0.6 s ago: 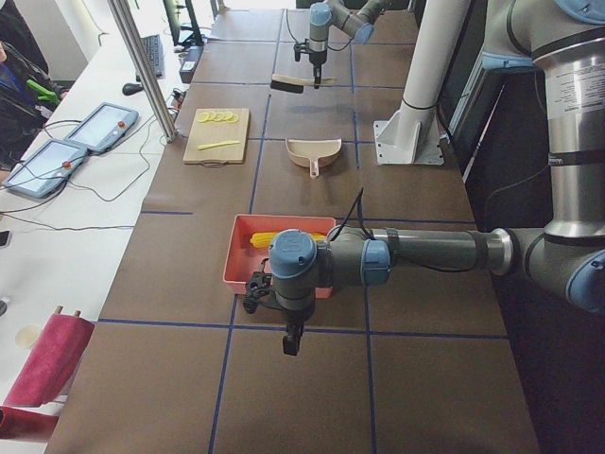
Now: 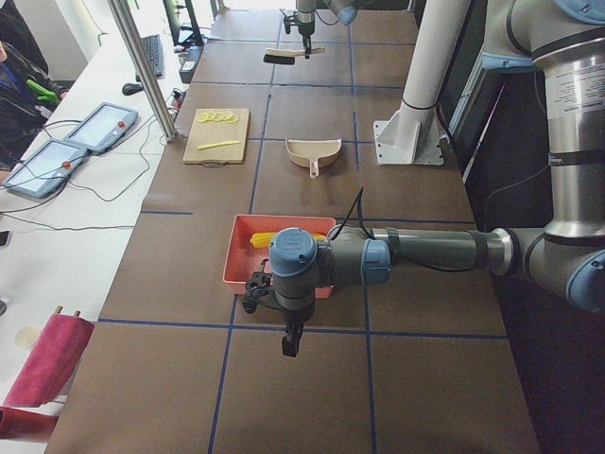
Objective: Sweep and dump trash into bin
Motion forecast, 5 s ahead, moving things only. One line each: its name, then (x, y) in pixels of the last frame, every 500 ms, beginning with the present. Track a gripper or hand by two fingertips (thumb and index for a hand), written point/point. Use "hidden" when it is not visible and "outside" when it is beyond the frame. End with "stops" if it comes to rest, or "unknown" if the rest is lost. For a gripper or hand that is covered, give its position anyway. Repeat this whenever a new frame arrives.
wooden hand brush with black bristles: (288, 55) (297, 53) (305, 51) (310, 51) stops
person's hand: outside outside outside outside outside outside outside outside (8, 50)/(1, 40) (48, 47)/(47, 44) (90, 44)/(95, 49)
robot's right gripper: (307, 57)/(306, 54) (319, 46)/(318, 43) (324, 48)/(324, 45) (328, 52)/(328, 49) (328, 54)/(327, 46) (318, 38)/(316, 28) (315, 12)/(313, 2) (320, 3)/outside stops

